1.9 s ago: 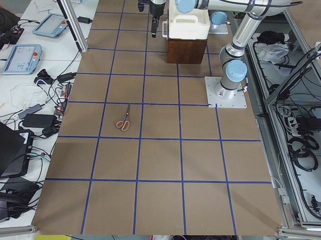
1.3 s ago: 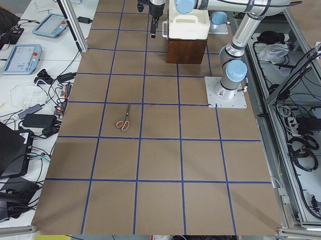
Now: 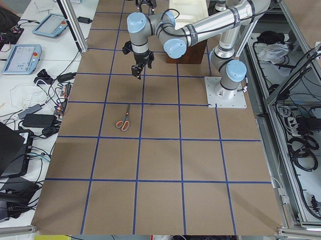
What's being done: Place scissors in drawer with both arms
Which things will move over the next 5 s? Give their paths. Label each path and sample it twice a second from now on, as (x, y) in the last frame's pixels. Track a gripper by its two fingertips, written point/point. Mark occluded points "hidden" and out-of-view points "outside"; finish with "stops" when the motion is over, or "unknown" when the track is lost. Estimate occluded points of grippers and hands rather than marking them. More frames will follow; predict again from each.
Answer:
robot's left gripper: (140, 78)/(150, 68) (128, 98)/(140, 90) (115, 107)/(128, 101) (115, 112)/(128, 110) (122, 116)/(135, 114) (123, 118)/(136, 116) (122, 116)/(134, 115) (118, 114)/(130, 115) (119, 116)/(131, 117) (121, 118)/(132, 119) (124, 118)/(129, 119)
robot's right gripper: (153, 15)/(143, 14) (162, 15)/(151, 19) (162, 22)/(151, 26) (163, 26)/(154, 31) (164, 28)/(156, 32) (165, 28)/(157, 32) (168, 29)/(159, 33) (167, 31)/(159, 35) (165, 32)/(157, 35) (162, 30)/(154, 33) (164, 27)/(155, 31)

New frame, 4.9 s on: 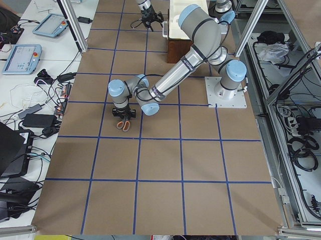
orange-handled scissors: (124, 120) (124, 120) (124, 120) (125, 117) (127, 114) (129, 108) (134, 94) (137, 84) (140, 78) (144, 72) (145, 68)
wooden drawer with white handle: (179, 33) (179, 33) (179, 33) (179, 33) (179, 33) (179, 33) (179, 33) (177, 33) (173, 33) (170, 33) (165, 33)
robot's left gripper: (124, 119)/(129, 119) (124, 118)/(130, 119) (124, 118)/(129, 119) (124, 118)/(129, 119) (124, 117)/(130, 117) (128, 107)/(134, 107) (132, 92)/(138, 93) (138, 82)/(145, 83) (141, 78)/(148, 79) (144, 74)/(150, 75) (144, 68)/(151, 70)
robot's right gripper: (163, 28)/(154, 31) (164, 28)/(156, 32) (165, 27)/(157, 32) (165, 27)/(157, 33) (166, 28)/(159, 34) (166, 30)/(159, 34) (165, 32)/(161, 35) (164, 31)/(160, 34) (160, 32)/(156, 34) (156, 34)/(152, 36) (152, 34)/(148, 36)

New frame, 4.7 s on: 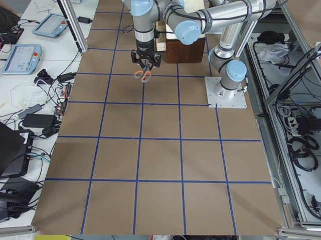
orange-handled scissors: (145, 70) (145, 67) (146, 65) (147, 64) (147, 63) (148, 55) (149, 44) (150, 37) (151, 30) stops
wooden drawer with white handle: (168, 33) (162, 33) (156, 33) stops
robot's left gripper: (144, 70)/(151, 71) (144, 68)/(151, 69) (145, 65)/(152, 67) (146, 65)/(153, 66) (146, 65)/(153, 66) (146, 57)/(153, 57) (148, 44)/(154, 44) (147, 37)/(153, 36) (150, 29)/(156, 29) (152, 29)/(157, 29) (153, 32)/(157, 32)
robot's right gripper: (154, 34)/(150, 36) (150, 34)/(146, 36) (145, 35)/(141, 37) (141, 34)/(137, 36) (139, 33)/(134, 34) (139, 14)/(127, 13) outside outside outside stops

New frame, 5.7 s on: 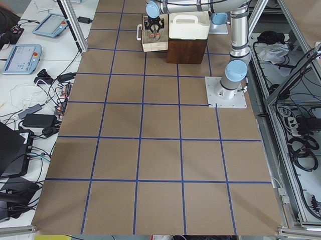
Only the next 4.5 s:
robot's left gripper: (153, 34)/(158, 33) (153, 34)/(158, 33) (150, 29)/(160, 28) (147, 23)/(158, 21) (141, 28)/(152, 23) (141, 31)/(151, 23) (147, 33)/(152, 23) (151, 33)/(154, 23) stops

